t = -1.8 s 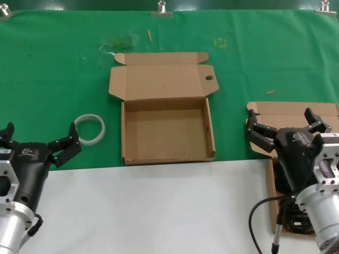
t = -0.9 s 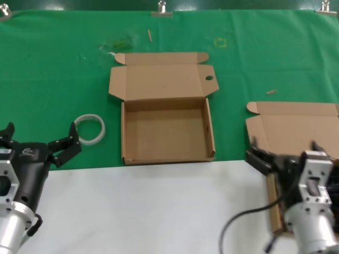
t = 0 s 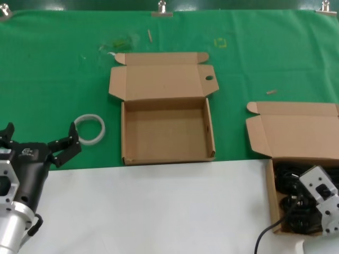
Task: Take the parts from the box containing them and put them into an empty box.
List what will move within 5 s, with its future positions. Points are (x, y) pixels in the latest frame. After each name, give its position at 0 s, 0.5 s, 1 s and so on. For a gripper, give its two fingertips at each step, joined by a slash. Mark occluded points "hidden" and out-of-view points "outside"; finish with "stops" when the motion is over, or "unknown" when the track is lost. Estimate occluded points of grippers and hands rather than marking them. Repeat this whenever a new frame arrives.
bundled black power cord: (311, 177) (311, 177) (311, 177) (311, 177) (314, 173) (306, 151) (268, 119) (214, 112) (170, 109) (173, 122) (177, 123)
robot's right gripper: (317, 203)/outside (314, 204)/outside (318, 200)/outside (324, 194)/outside (332, 192)/outside (330, 166)/(335, 160) (257, 111)/(261, 106) (197, 106)/(200, 101) (181, 114)/(184, 108) (179, 117)/(186, 106) (177, 122)/(190, 102)

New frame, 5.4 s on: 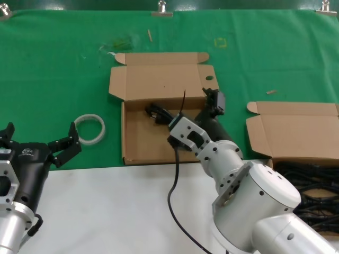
robot's right gripper: (177, 122)/(204, 92) (188, 112)/(231, 84) (205, 103)/(256, 85) (225, 101)/(280, 91) (245, 106)/(300, 103) (253, 111)/(307, 110) stops

